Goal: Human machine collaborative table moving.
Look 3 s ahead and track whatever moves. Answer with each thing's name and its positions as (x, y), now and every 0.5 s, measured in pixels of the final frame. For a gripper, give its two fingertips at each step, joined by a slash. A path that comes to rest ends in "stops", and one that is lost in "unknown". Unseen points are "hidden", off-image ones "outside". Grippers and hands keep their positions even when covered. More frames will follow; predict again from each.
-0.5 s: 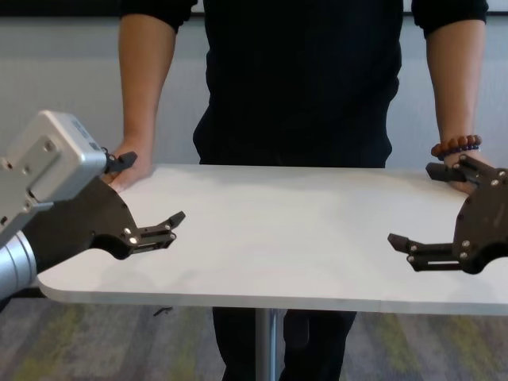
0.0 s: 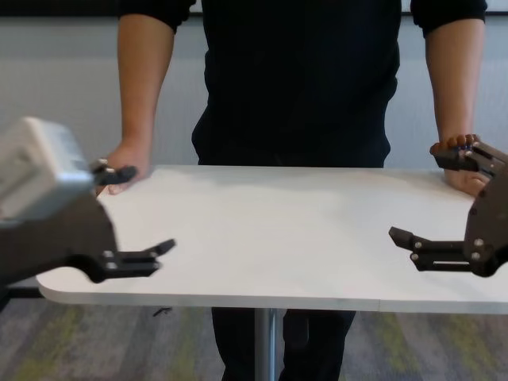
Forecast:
left gripper: (136, 171)/(175, 242) (108, 126)/(153, 204) (79, 82)/(132, 166) (62, 80)/(118, 163) (55, 85)/(112, 166) stops
right gripper: (434, 156)/(390, 231) (427, 125)/(376, 205) (420, 94)/(363, 178) stops

